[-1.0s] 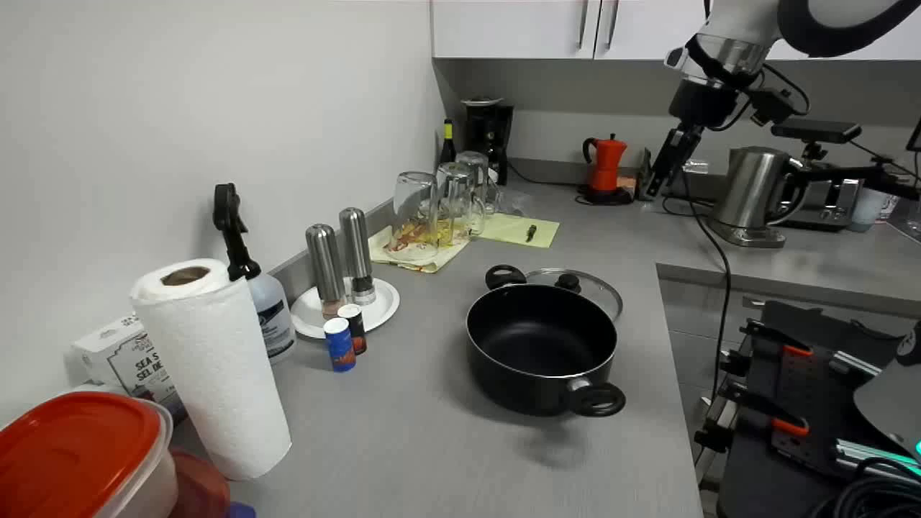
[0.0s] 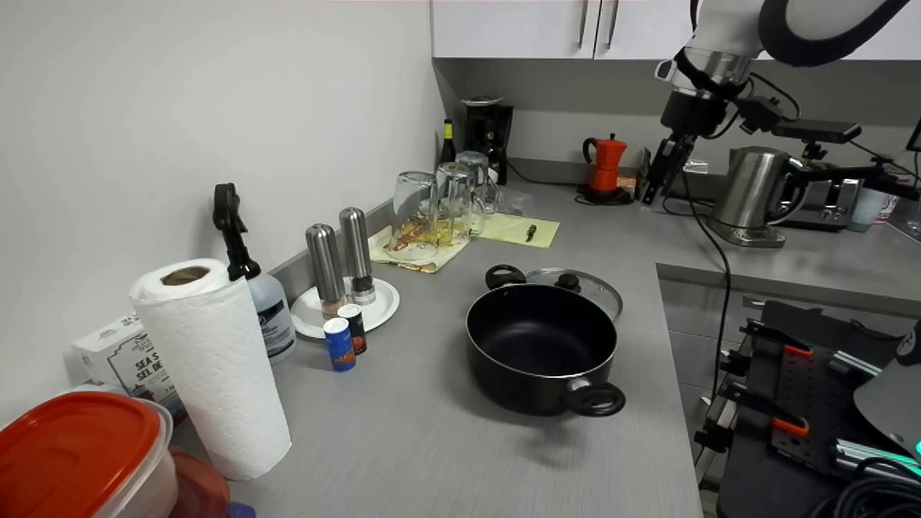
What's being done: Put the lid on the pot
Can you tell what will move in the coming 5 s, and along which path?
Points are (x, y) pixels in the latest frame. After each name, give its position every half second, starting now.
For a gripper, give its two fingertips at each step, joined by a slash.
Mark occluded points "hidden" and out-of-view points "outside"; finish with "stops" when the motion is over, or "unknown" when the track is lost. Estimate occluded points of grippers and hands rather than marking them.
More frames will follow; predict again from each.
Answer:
glass pot lid with black knob: (568, 296) (568, 296) (568, 296) (568, 296) (568, 296) (568, 296) (568, 296) (568, 296) (570, 283) (580, 255) (595, 220)
gripper: (660, 191)/(645, 204) (638, 215)/(621, 230) (604, 231)/(585, 247) (581, 245)/(560, 260) (577, 251)/(555, 265) (583, 263)/(560, 276) (585, 273)/(562, 287) (576, 279)/(563, 286) (576, 276)/(563, 283) (590, 234)/(577, 240) (605, 200)/(594, 208)

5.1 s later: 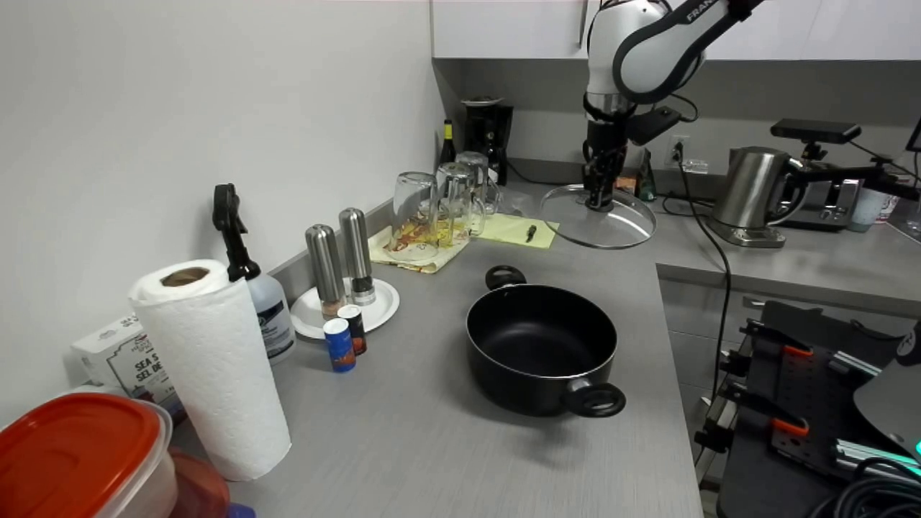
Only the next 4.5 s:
glass pot lid with black knob: (597, 216) (598, 219) (591, 242) (582, 270) (564, 290) (551, 307) (547, 318) (545, 323) stops
gripper: (607, 197)/(596, 205) (607, 191)/(598, 202) (595, 215)/(590, 229) (585, 242)/(583, 258) (565, 264)/(563, 281) (551, 276)/(550, 293) (547, 287)/(546, 305) (545, 289)/(544, 307) stops

